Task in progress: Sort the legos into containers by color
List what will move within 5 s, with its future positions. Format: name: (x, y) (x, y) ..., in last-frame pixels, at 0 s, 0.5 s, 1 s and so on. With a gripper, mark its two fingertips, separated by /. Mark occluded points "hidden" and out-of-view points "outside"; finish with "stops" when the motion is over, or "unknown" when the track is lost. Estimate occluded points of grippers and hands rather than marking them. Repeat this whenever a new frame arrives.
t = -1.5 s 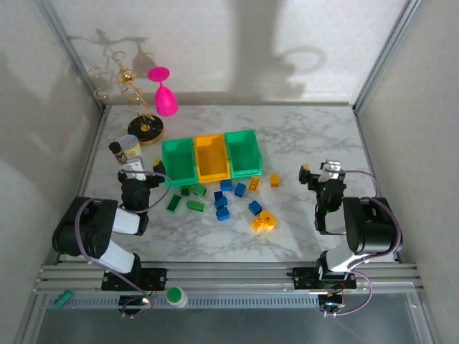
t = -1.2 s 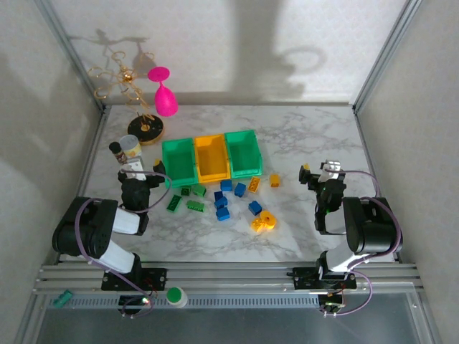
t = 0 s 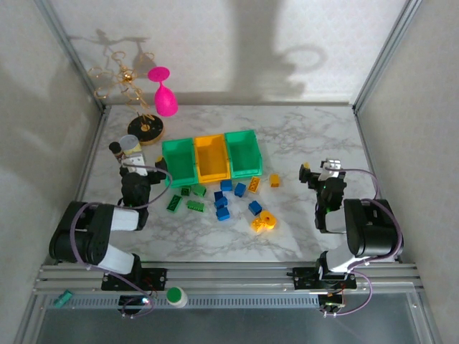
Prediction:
robot's left gripper: (133, 161)/(158, 158) (123, 154)/(149, 148) (110, 170)/(127, 153) (134, 168)/(152, 154) (173, 179)/(194, 173) (187, 190)/(208, 187) (185, 191)/(207, 187) (185, 190)/(207, 186) (180, 189)/(203, 185) (179, 189)/(201, 184) (177, 188)/(199, 183)
robot's right gripper: (308, 164)/(332, 167) (322, 146)/(346, 155) (308, 151)/(329, 162) (266, 166)/(289, 172) (245, 192)/(270, 192) (240, 220)/(265, 220) (243, 230)/(267, 230) (241, 227)/(265, 227) (228, 225)/(252, 223) (231, 229)/(250, 223) (235, 227)/(248, 220)

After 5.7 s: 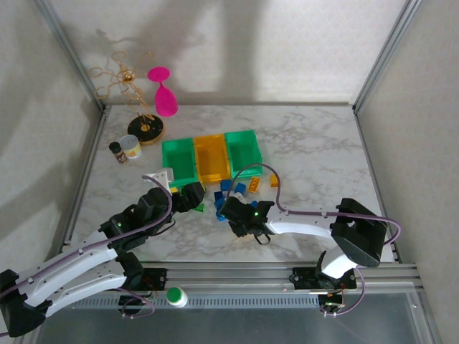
robot's left gripper: (177, 188)/(199, 183) (170, 177)/(193, 172) (154, 169)/(179, 160) (151, 166)/(175, 156) (149, 167)/(173, 156) (147, 168)/(171, 157) (146, 168)/(169, 156) (146, 168)/(169, 157) (153, 167)/(176, 157) (184, 178)/(206, 173) (195, 186)/(217, 183)
robot's right gripper: (237, 225)/(245, 221) (228, 203)/(236, 200) (212, 167)/(220, 165) (208, 156)/(216, 155) (208, 157)/(215, 155) (206, 156)/(217, 153) (205, 153)/(217, 151) (208, 146)/(218, 144) (224, 147)/(238, 146) (252, 184)/(268, 184) (262, 215)/(280, 216)

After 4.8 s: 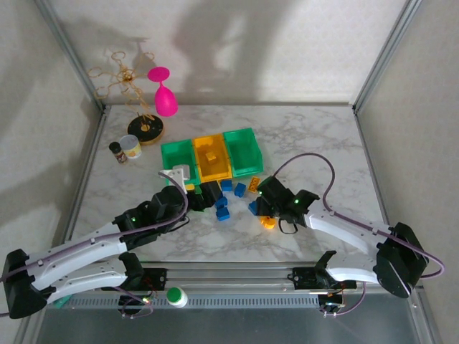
rounded yellow lego piece: (268, 219) (268, 219) hidden hidden hidden hidden hidden hidden hidden hidden (206, 157)
robot's left gripper: (194, 185)/(216, 182) (193, 186)/(216, 182) (191, 186)/(214, 182) (189, 186)/(213, 181) (189, 185)/(212, 181) (186, 184)/(210, 180) (170, 175)/(194, 169) (157, 169)/(180, 160) (155, 167)/(177, 156) stops
robot's right gripper: (261, 207)/(278, 207) (257, 221)/(275, 221) (255, 222)/(268, 221) (255, 219)/(267, 218) (255, 218)/(265, 217) (252, 209)/(262, 208) (231, 176)/(241, 175) (210, 156)/(219, 154) (206, 148)/(216, 146) (202, 149)/(214, 146) (200, 147)/(213, 144)

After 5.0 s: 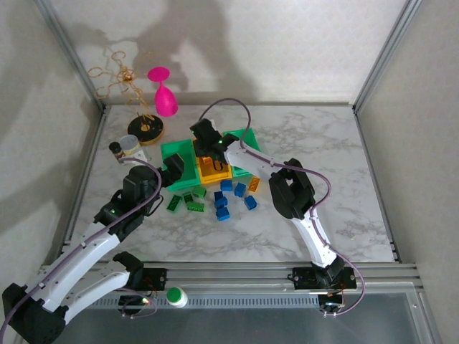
robot's left gripper: (152, 167)/(175, 156) (154, 167)/(176, 157) (170, 171)/(192, 165) (191, 181)/(214, 177) (196, 183)/(220, 181) (194, 180)/(218, 177) (192, 180)/(216, 176) (189, 179)/(214, 176) stops
robot's right gripper: (200, 147)/(213, 144) (208, 133)/(225, 131) (245, 155)/(263, 156) (271, 174)/(288, 177) (274, 183)/(288, 184) (268, 178)/(281, 179) (265, 176)/(279, 177) (265, 174)/(280, 177) (265, 175)/(281, 177) (267, 175)/(283, 176) (267, 178)/(282, 178)

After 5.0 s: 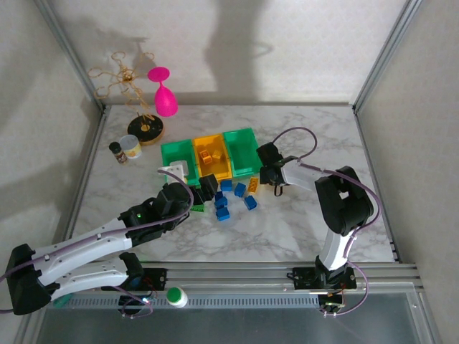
robot's left gripper: (186, 179)/(211, 175) (187, 179)/(211, 175) (178, 176)/(203, 171) (157, 169)/(181, 160) (151, 169)/(174, 158) (149, 168)/(172, 157) (149, 168)/(172, 157) (152, 168)/(175, 158) (170, 175)/(193, 169) (185, 181)/(207, 176) (183, 180)/(206, 175)
robot's right gripper: (267, 178)/(282, 178) (268, 177)/(279, 177) (262, 165)/(274, 165) (217, 156)/(230, 154) (203, 149)/(215, 146) (202, 148)/(215, 145) (202, 148)/(215, 144) (210, 134)/(226, 132) (243, 170)/(261, 170) (248, 186)/(264, 187) (249, 189)/(261, 190)

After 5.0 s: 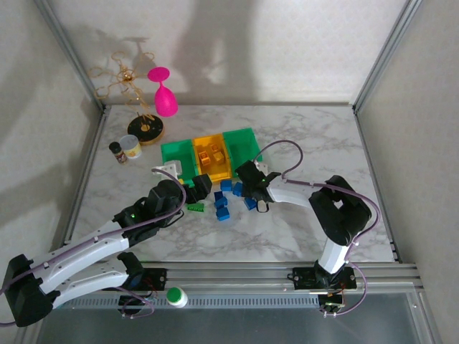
robot's left gripper: (183, 180)/(206, 175) (183, 180)/(206, 176) (178, 176)/(202, 171) (160, 170)/(184, 162) (156, 171)/(180, 162) (156, 172)/(180, 163) (157, 172)/(181, 163) (170, 177)/(192, 169) (183, 182)/(206, 176) stops
robot's right gripper: (249, 189)/(261, 190) (251, 187)/(258, 188) (248, 174)/(255, 175) (218, 159)/(225, 158) (208, 162)/(215, 161) (206, 165)/(216, 163) (206, 150)/(217, 148) (238, 179)/(252, 177) (245, 200)/(260, 197) (246, 204)/(256, 202) (245, 198)/(252, 196)

